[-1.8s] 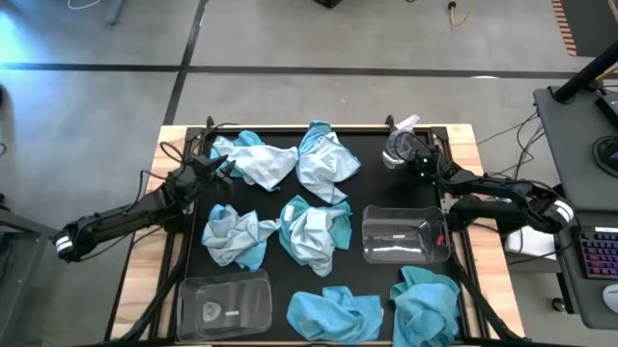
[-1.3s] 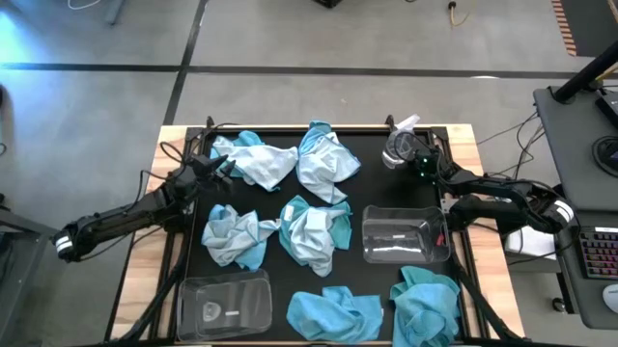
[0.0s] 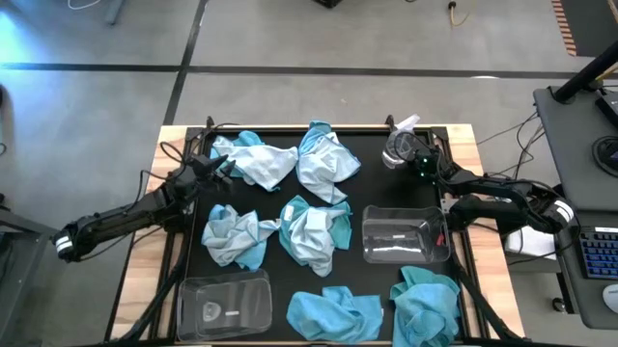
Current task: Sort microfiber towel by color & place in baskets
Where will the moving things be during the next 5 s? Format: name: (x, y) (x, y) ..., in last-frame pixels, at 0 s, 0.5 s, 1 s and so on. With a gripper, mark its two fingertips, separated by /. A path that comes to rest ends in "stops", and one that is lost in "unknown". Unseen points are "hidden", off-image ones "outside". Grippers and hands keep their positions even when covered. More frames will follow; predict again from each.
robot's right gripper: (406, 162)/(409, 161) (406, 162)/(409, 161) (406, 162)/(409, 161) (405, 161)/(408, 160) (405, 158)/(408, 158) (398, 162)/(401, 162) (391, 159)/(394, 158) (377, 164)/(379, 162) (364, 171)/(366, 169) (349, 165)/(350, 163) (334, 177)/(336, 174)

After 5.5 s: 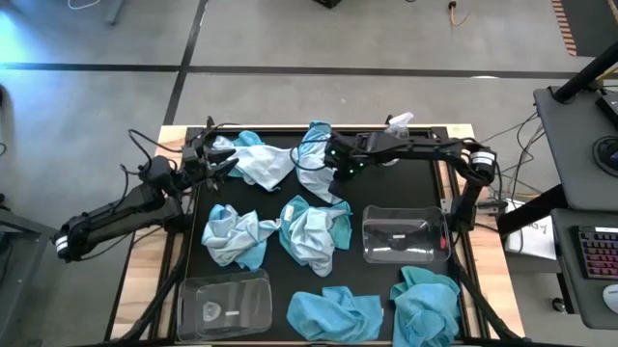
pale blue microfiber towel: (326, 168) (326, 168) (326, 168) (326, 168) (326, 169) (327, 174) (329, 184) (331, 193) (345, 207) (368, 215) (385, 215)
robot's right gripper: (335, 179)/(336, 176) (330, 178)/(331, 173) (330, 173)/(332, 167) (330, 177)/(332, 172) (330, 171)/(330, 170) (326, 162)/(326, 162) (329, 162)/(329, 162) (341, 161)/(341, 161) (361, 190)/(361, 190) (389, 190)/(389, 190) (409, 185)/(409, 185)

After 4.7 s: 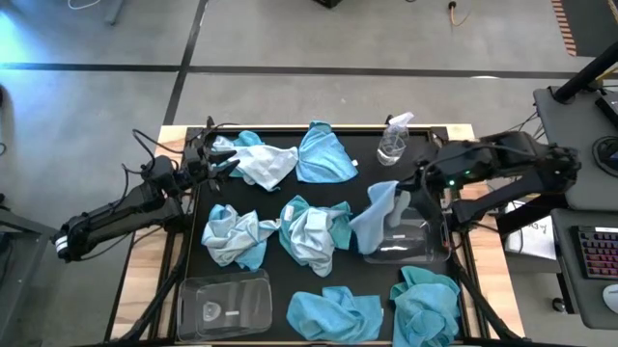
pale blue microfiber towel: (378, 215) (390, 215) (384, 224) (392, 228) stops
robot's left gripper: (237, 152)/(240, 160) (237, 152)/(240, 160) (237, 152)/(240, 160) (238, 153)/(241, 161) (239, 154)/(242, 162) (239, 155)/(242, 162) (239, 155)/(242, 162) (239, 155)/(242, 162) (239, 155)/(242, 162) (247, 163)/(249, 170) (260, 165)/(262, 172)
robot's right gripper: (396, 187)/(396, 187) (418, 187)/(418, 187) (413, 206)/(413, 206) (417, 216)/(417, 216) (422, 222)/(422, 222) (411, 229)/(411, 229) (400, 239)/(404, 234) (373, 204)/(376, 200) (351, 193)/(353, 188) (349, 181)/(351, 177) (346, 187)/(348, 183)

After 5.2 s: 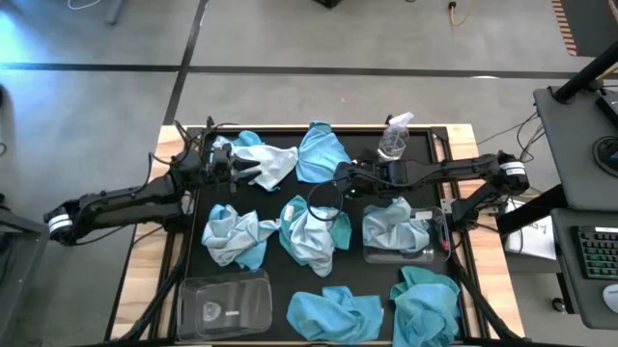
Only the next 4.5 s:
robot's right gripper: (339, 177)/(341, 173) (336, 179)/(337, 175) (327, 182)/(328, 179) (327, 169)/(329, 166) (330, 157)/(332, 155) (330, 166)/(331, 164) (328, 169)/(332, 162) (335, 169)/(340, 162) stops

